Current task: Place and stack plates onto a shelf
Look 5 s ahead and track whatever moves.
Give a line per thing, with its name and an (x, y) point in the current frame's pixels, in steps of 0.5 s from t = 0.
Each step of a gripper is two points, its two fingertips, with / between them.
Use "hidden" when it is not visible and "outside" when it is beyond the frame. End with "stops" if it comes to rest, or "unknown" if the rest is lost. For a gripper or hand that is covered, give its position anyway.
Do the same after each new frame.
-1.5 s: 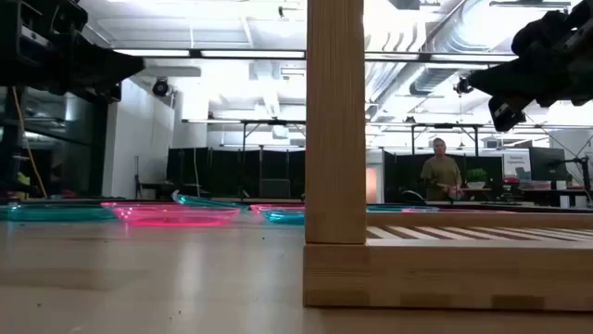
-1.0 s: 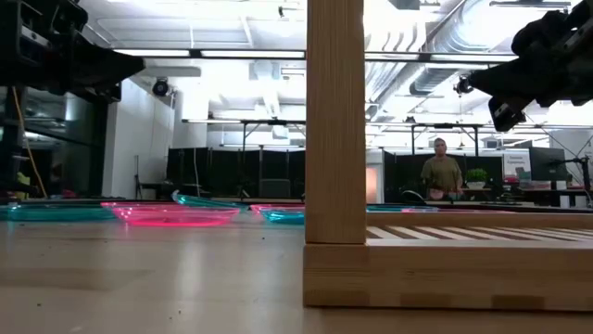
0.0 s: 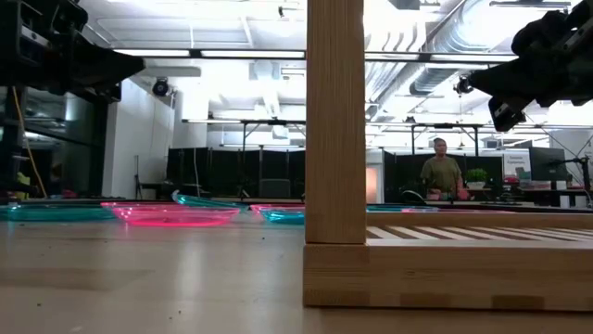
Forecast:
robot's right gripper: (470, 82)/(470, 82) (470, 82)/(470, 82) (470, 82)/(470, 82) (470, 82)/(470, 82) (470, 82)/(470, 82) (470, 82)/(470, 82) (470, 82)/(470, 82) (470, 82)/(470, 82) (470, 26)/(470, 26) (424, 76)/(428, 82) (430, 184)/(449, 189)

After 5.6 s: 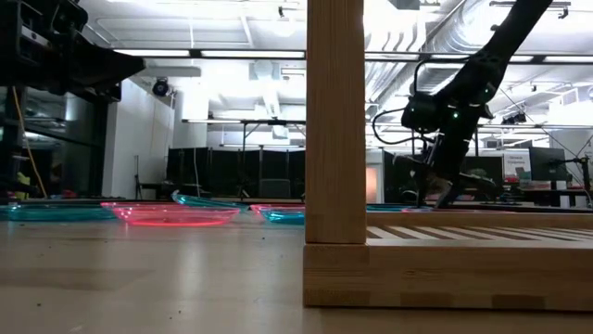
teal plastic plate: (397, 212) (390, 203) (397, 140) (465, 154) (534, 167) (589, 183) (588, 207) (587, 225) (587, 225) (588, 224) (591, 222)
robot's right gripper: (423, 216)/(436, 220) (428, 191)/(428, 191) (431, 123)/(431, 123) (502, 74)/(502, 74) (559, 95)/(559, 95) outside outside (512, 124)/(503, 143) (531, 209)/(529, 210) (563, 218)/(563, 218) (560, 195)/(560, 195)

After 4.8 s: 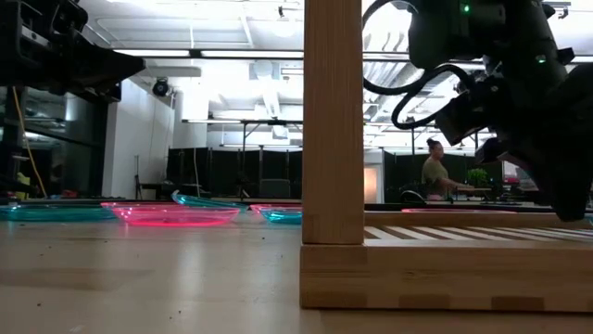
pink plastic plate: (459, 214) (459, 214) (459, 214) (459, 214) (457, 214) (447, 211) (440, 199) (461, 203) (483, 207) (500, 215) (500, 226)
robot's right gripper: (575, 217)/(575, 217) (463, 127)/(463, 127) (452, 145)/(455, 146) (480, 196)/(495, 199) (495, 219)/(515, 224) (484, 221)/(486, 222) (459, 166)/(459, 166) (462, 111)/(462, 111) (459, 148)/(459, 148) (465, 195)/(465, 195) (481, 166)/(475, 179)

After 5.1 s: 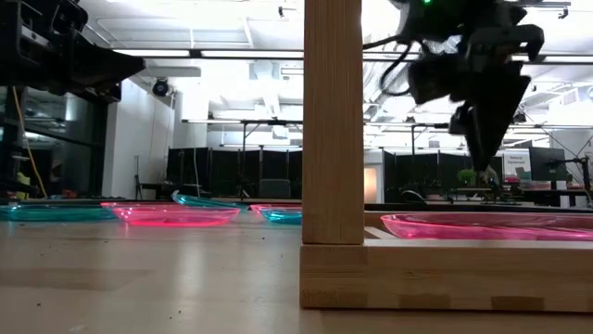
teal plastic plate: (209, 203) (209, 203) (209, 203) (209, 203) (209, 203) (209, 203) (210, 203) (213, 203) (218, 203) (230, 180) (263, 110)
robot's left gripper: (145, 66)/(145, 66) (145, 65)/(145, 65) (146, 64)/(146, 64) outside (177, 88)/(185, 78) (170, 177)/(189, 168) (188, 200)/(205, 189) (182, 212)/(198, 202) (190, 205)/(192, 203) (206, 178)/(206, 178) (232, 112)/(232, 112)
robot's right gripper: (487, 153)/(481, 166) (380, 81)/(384, 94) (356, 42)/(361, 61) (351, 28)/(356, 50) (351, 31)/(357, 51) (356, 44)/(362, 64) (356, 45)/(363, 65) (357, 48)/(364, 66) (357, 48)/(364, 66) (357, 48)/(364, 66) (354, 43)/(362, 62)

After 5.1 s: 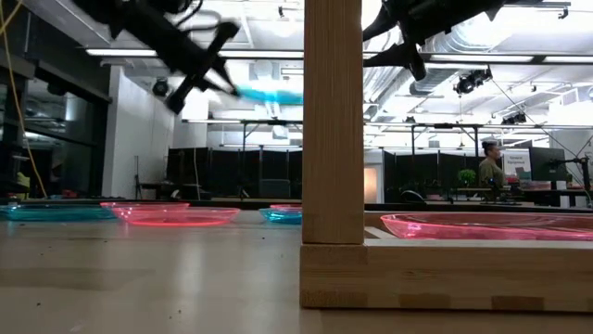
teal plastic plate: (270, 95) (293, 70) (300, 65) (301, 63) (302, 62) (309, 61) (358, 65) (526, 59) (550, 101) (574, 142) (588, 169)
robot's left gripper: (244, 94)/(244, 94) (269, 76)/(269, 76) (274, 70)/(274, 70) (274, 70)/(274, 70) (271, 75)/(276, 68) (265, 67)/(273, 51) (232, 2)/outside stops
robot's right gripper: (354, 45)/(362, 65) (340, 54)/(349, 74) (331, 56)/(340, 76) (333, 58)/(335, 66) (334, 61)/(335, 62) (340, 62)/(340, 62) (380, 61)/(380, 61) (505, 54)/(505, 54) outside outside outside

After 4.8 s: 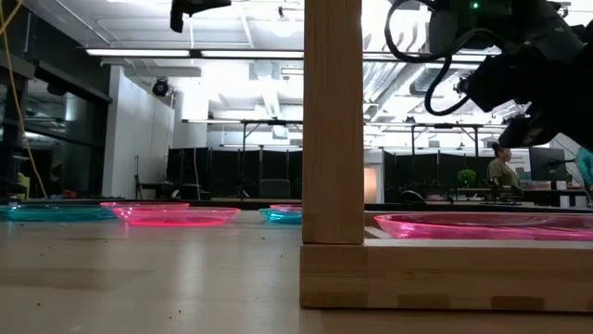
pink plastic plate: (494, 227) (490, 227) (486, 227) stops
teal plastic plate: (588, 167) (589, 171) (589, 175) (589, 179) hidden hidden hidden hidden hidden hidden hidden
robot's right gripper: outside outside outside outside outside/(591, 146) (566, 157)/(560, 162) (568, 215)/(568, 215) outside (574, 135)/(574, 135) outside outside

